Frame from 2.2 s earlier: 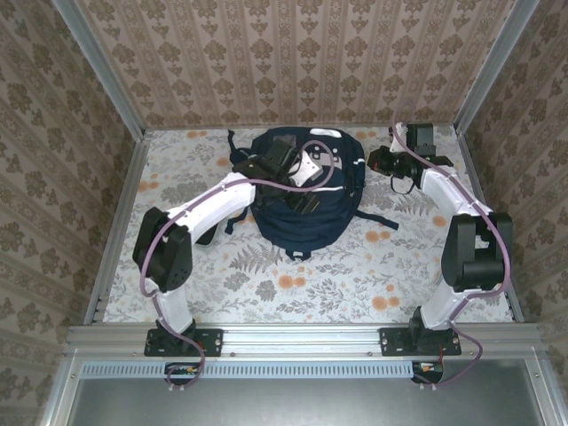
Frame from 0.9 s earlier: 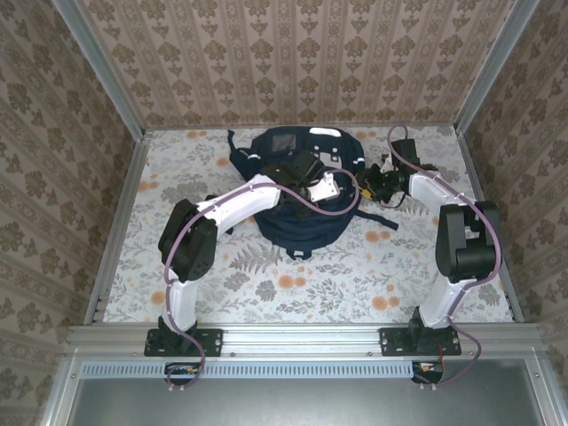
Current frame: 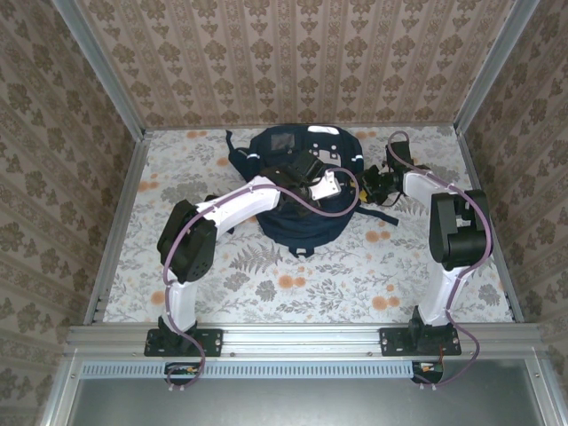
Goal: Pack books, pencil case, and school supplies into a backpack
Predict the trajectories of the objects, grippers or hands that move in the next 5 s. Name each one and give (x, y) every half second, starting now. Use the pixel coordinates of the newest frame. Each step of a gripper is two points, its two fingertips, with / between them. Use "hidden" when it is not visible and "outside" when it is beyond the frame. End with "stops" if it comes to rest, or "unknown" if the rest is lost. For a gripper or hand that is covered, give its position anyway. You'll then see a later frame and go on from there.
navy blue backpack: (305, 186) (305, 186) (306, 186) (307, 186) (309, 183) (311, 181) (311, 181) (311, 181) (312, 182) (315, 183) (321, 182)
left gripper: (307, 212)/(304, 213) (307, 212)/(305, 213) (309, 212)/(306, 213) (311, 212)/(308, 213) (311, 204)/(308, 206) (314, 194)/(312, 196) stops
right gripper: (354, 184)/(360, 197) (353, 187)/(358, 198) (353, 194)/(356, 200) (349, 207)/(352, 212) (343, 209)/(346, 215) (341, 204)/(343, 210) (338, 204)/(340, 209) (338, 203)/(340, 207) (338, 204)/(339, 208) (343, 201)/(343, 205) (362, 189)/(361, 195)

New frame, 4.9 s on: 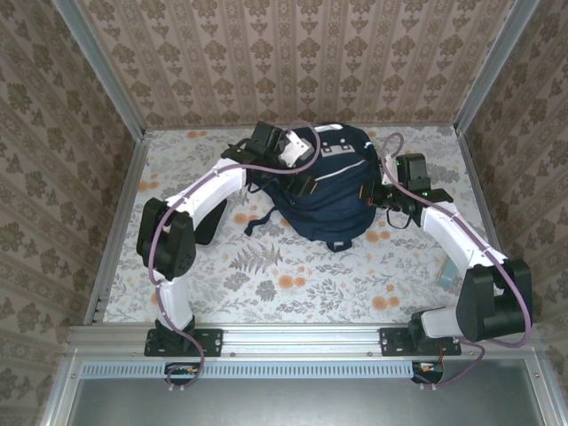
left gripper: (314, 188)/(309, 192) (325, 203)/(319, 203) (324, 198)/(319, 198) (323, 192)/(319, 193) (321, 186)/(318, 188) (317, 180)/(314, 182) (315, 178)/(312, 180) (313, 179)/(311, 181) (312, 186)/(310, 189) (311, 194)/(309, 196) (312, 198)/(310, 201)
right gripper: (361, 190)/(361, 195) (363, 187)/(362, 193) (349, 194)/(349, 199) (335, 201)/(335, 206) (321, 206)/(322, 210) (308, 205)/(309, 210) (337, 185)/(355, 204) (331, 176)/(343, 196) (331, 175)/(341, 193) (330, 174)/(339, 189) (330, 173)/(337, 187)

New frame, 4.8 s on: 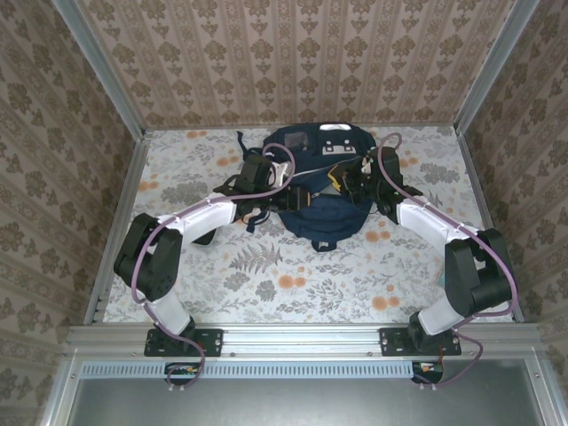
black pencil case: (208, 220) (208, 220) (208, 220) (208, 220) (208, 220) (208, 220) (208, 220) (208, 220) (214, 221) (236, 229) (250, 235)
left gripper: (311, 198)/(309, 201) (313, 199)/(311, 201) (315, 200)/(314, 202) (318, 201)/(316, 203) (317, 202)/(315, 204) (306, 206)/(304, 208) (288, 204)/(286, 206) (235, 200)/(226, 214) (219, 205)/(207, 219) (236, 217)/(220, 233) (247, 230)/(227, 248)
right gripper: (330, 173)/(337, 187) (330, 173)/(337, 187) (330, 173)/(337, 187) (330, 173)/(337, 187) (330, 175)/(337, 188) (331, 178)/(339, 191) (329, 182)/(336, 194) (322, 188)/(339, 211) (329, 197)/(344, 214) (321, 202)/(332, 214) (278, 222)/(285, 226)

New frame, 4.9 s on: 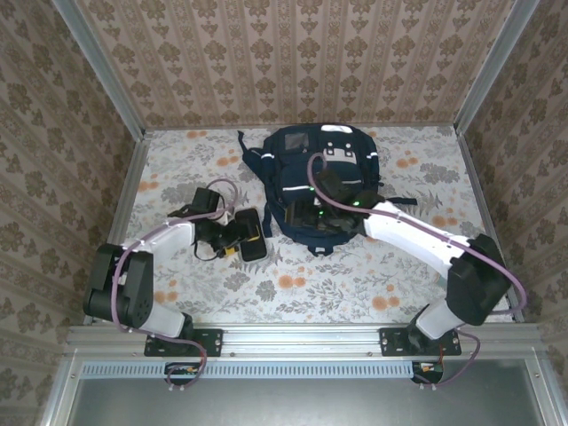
black pencil case: (251, 235) (248, 235) (247, 231) (247, 226) (248, 223) (248, 221) (247, 221) (245, 220) (262, 209) (291, 193) (367, 185)
left gripper: (255, 234)/(235, 250) (214, 211)/(193, 241) (202, 209)/(184, 241) (200, 210)/(181, 244) (201, 210)/(180, 244) (201, 210)/(181, 244) (193, 211)/(173, 245) (192, 213)/(172, 247) (203, 208)/(182, 239) (223, 197)/(199, 224) (296, 199)/(288, 202)
right gripper: (287, 213)/(295, 219) (241, 260)/(248, 251) (233, 264)/(245, 253) (231, 261)/(243, 249) (223, 250)/(236, 243) (235, 245)/(243, 236) (217, 233)/(233, 231) (224, 236)/(233, 231) (243, 226)/(249, 221) (269, 207)/(276, 206) (349, 195)/(354, 197)

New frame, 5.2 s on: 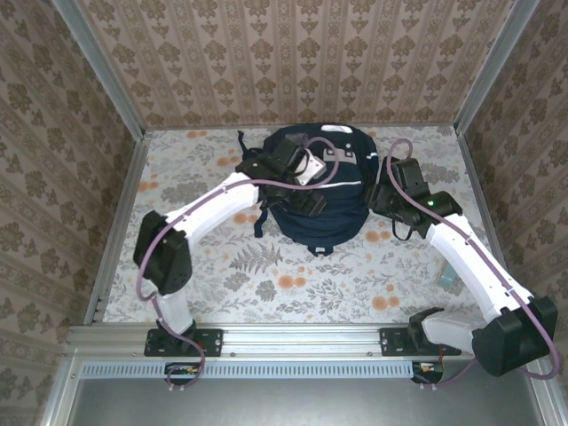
navy blue backpack: (320, 185) (320, 185) (320, 185) (317, 187) (312, 188) (308, 188) (306, 188) (306, 189) (307, 186) (310, 182) (312, 180)
black pencil case: (387, 188) (385, 194) (389, 196) (371, 206) (344, 205) (322, 193) (312, 190) hidden hidden hidden hidden
left gripper: (321, 208)/(313, 209) (321, 208)/(316, 204) (316, 198)/(312, 197) (312, 187)/(309, 189) (309, 182)/(306, 183) (306, 178)/(303, 180) (306, 176)/(304, 178) (312, 175)/(309, 177) (324, 171)/(321, 173) (323, 163)/(317, 168) (262, 164)/(252, 177)
right gripper: (368, 197)/(374, 199) (365, 201)/(371, 203) (368, 204)/(374, 206) (353, 213)/(358, 215) (335, 208)/(341, 215) (323, 191)/(331, 208) (319, 185)/(322, 207) (319, 187)/(328, 209) (336, 194)/(350, 219) (323, 210)/(334, 221) (278, 211)/(288, 218)

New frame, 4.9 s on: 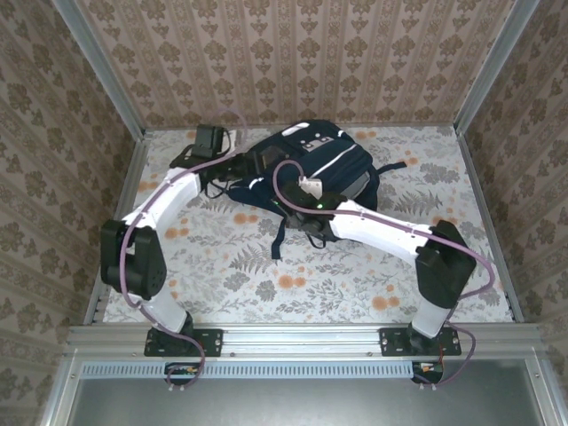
left gripper: (265, 161)/(257, 173) (247, 178)/(233, 193) (247, 178)/(233, 193) (248, 178)/(233, 194) (279, 185)/(266, 203) (298, 190)/(285, 208) (297, 194)/(286, 208) (296, 194)/(286, 209) (294, 194)/(283, 210) (291, 194)/(277, 212) (282, 191)/(271, 208)
right gripper: (282, 214)/(291, 222) (261, 197)/(273, 204) (263, 196)/(272, 202) (271, 195)/(277, 203) (297, 206)/(301, 212) (312, 215)/(315, 218) (309, 221)/(313, 223) (310, 221)/(314, 222) (312, 221)/(315, 223) (313, 222)/(317, 223) (317, 217)/(320, 219)

